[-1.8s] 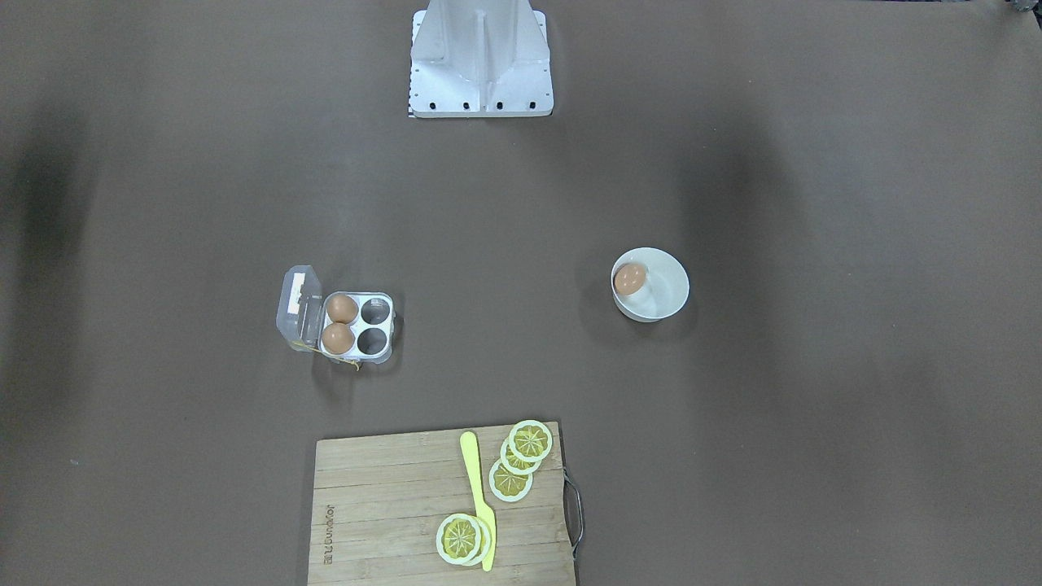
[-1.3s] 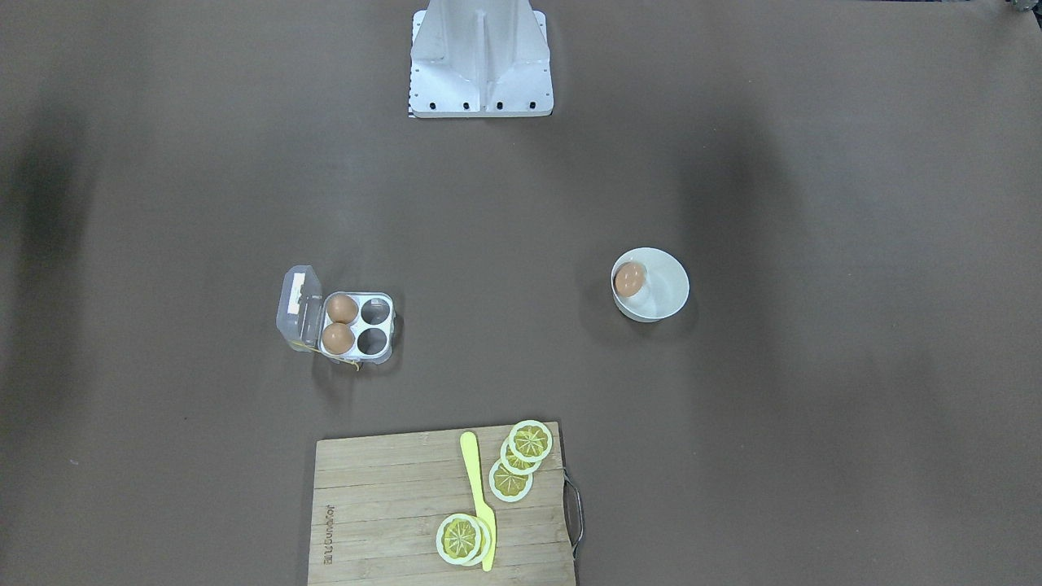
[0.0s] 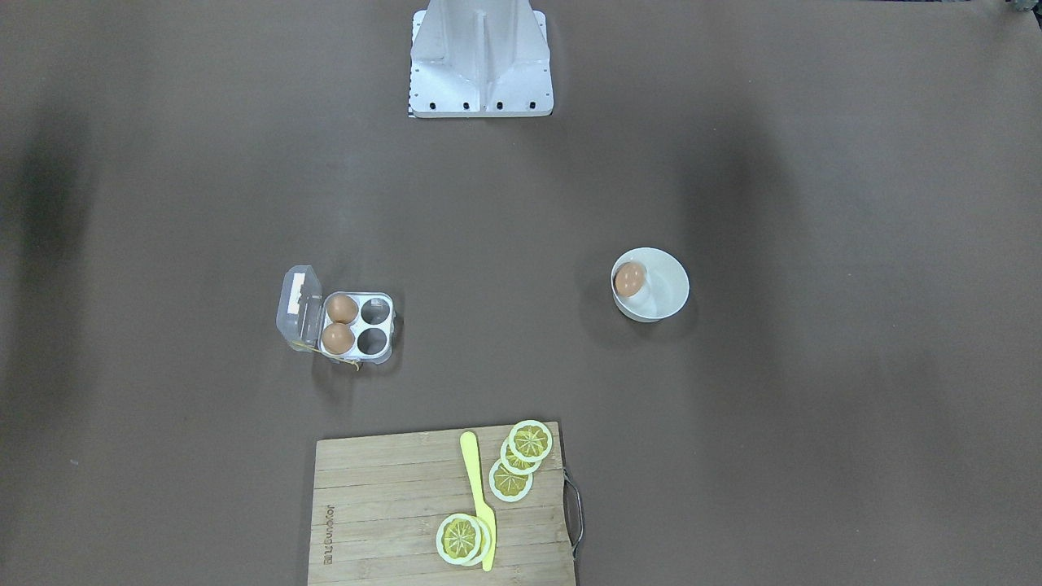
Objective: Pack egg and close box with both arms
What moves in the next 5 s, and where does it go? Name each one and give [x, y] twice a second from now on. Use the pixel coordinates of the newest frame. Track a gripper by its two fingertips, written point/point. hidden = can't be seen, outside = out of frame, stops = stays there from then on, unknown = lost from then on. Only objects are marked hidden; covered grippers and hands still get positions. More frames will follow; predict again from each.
robot's left gripper: outside outside outside outside/[1040, 257] [977, 280]/[908, 280] [819, 254]/[757, 253] [732, 263]/[677, 259] [695, 270]/[644, 265] [688, 283]/[638, 276] [678, 283]/[627, 276] [668, 280]/[619, 273]

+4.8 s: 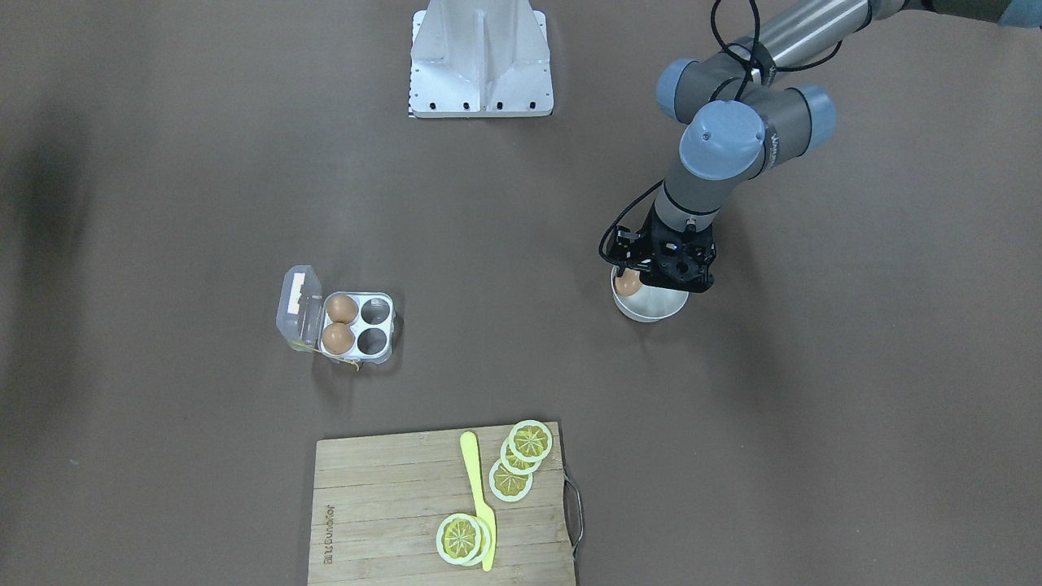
brown egg: [630, 278] [631, 280] [633, 281] [635, 282] [639, 281] [641, 280] [593, 284] [540, 289] [485, 293] [423, 302] [365, 311]
robot's left gripper: [670, 280]/[620, 272] [666, 284]/[617, 276] [663, 286]/[616, 279] [662, 285]/[619, 278] [659, 286]/[621, 280] [653, 285]/[625, 280] [663, 276]/[634, 271] [612, 282]/[581, 276] [499, 304]/[468, 297] [413, 318]/[381, 311] [378, 324]/[345, 317]

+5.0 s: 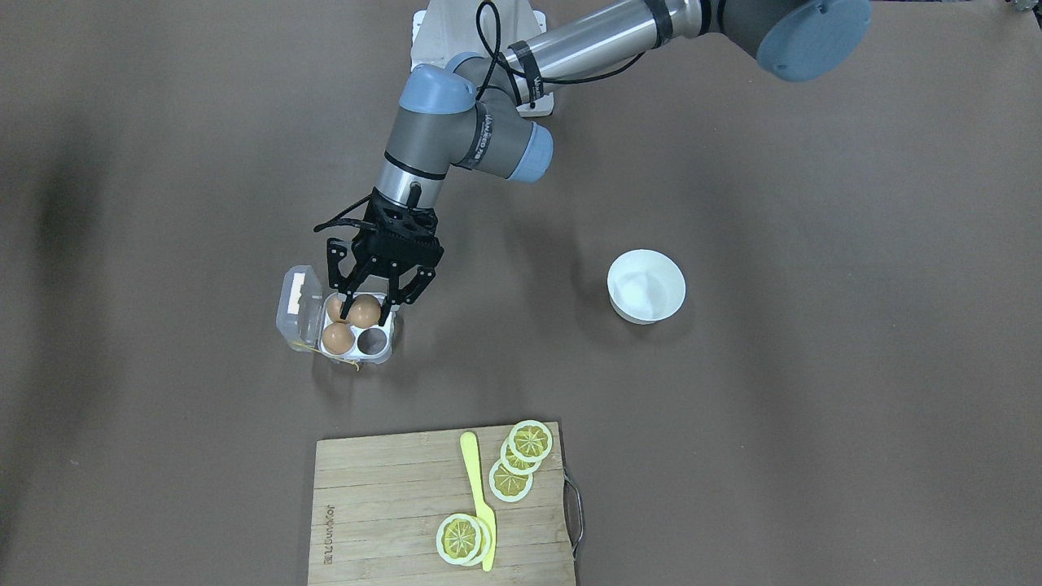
robot's left gripper: [379, 323]/[346, 317] [378, 326]/[346, 320] [379, 319]/[347, 313] [383, 317]/[344, 308] [394, 313]/[332, 298] [438, 324]/[376, 309] [582, 286]/[515, 276] [672, 258]/[604, 250] [694, 265]/[626, 258] [700, 269]/[632, 263] [702, 273]/[634, 268]
robot's right gripper: outside outside outside outside outside outside [72, 269]/[4, 274] [186, 285]/[139, 287] [221, 307]/[221, 307] [254, 307]/[254, 307] [280, 302]/[280, 302]

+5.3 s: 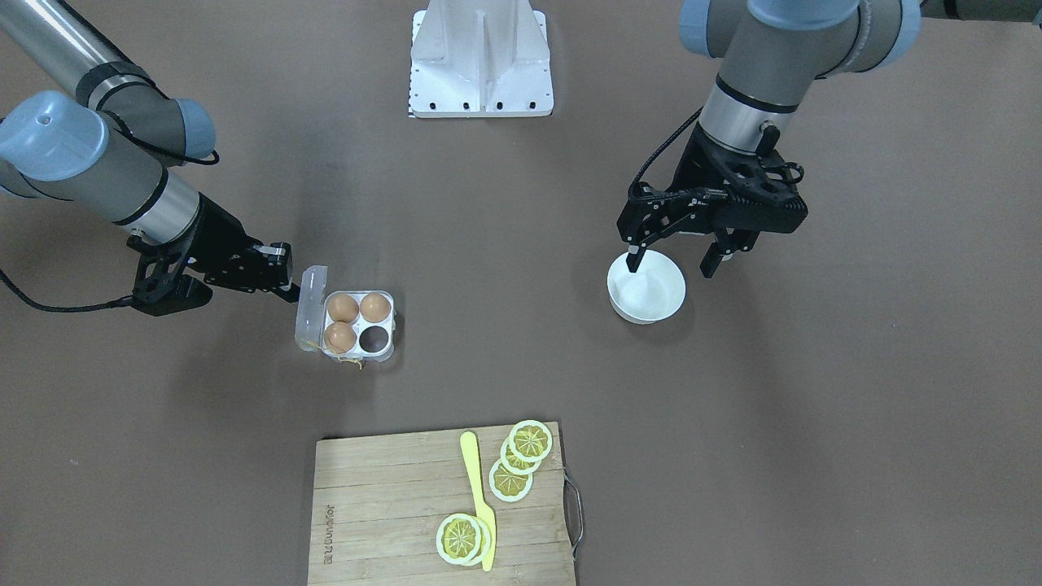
robot's left gripper: [702, 274]/[634, 268] [703, 274]/[635, 269] [712, 276]/[643, 271] [758, 272]/[691, 269] [919, 275]/[846, 271] outside/[1000, 266] outside outside outside outside outside
robot's right gripper: [296, 300]/[296, 300] [340, 297]/[340, 297] [379, 296]/[379, 296] [354, 282]/[340, 285] [237, 253]/[174, 261] [22, 261]/outside outside outside outside outside outside

